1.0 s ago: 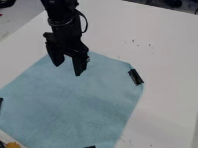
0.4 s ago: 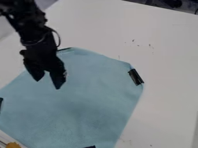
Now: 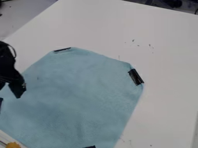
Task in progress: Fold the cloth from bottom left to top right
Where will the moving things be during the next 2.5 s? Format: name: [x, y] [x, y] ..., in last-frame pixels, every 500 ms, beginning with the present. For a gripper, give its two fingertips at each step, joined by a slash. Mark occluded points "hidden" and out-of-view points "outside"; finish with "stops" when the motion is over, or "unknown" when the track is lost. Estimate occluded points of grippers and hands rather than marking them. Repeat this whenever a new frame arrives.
light blue cloth: [71, 102] [70, 102] [69, 102] [67, 99] [75, 98] [82, 97]
black robot gripper: [0, 90]/[18, 98] [0, 101]/[2, 108] [0, 104]/[0, 107] [5, 89]/[6, 91] [33, 84]/[35, 86] [55, 79]/[58, 81]

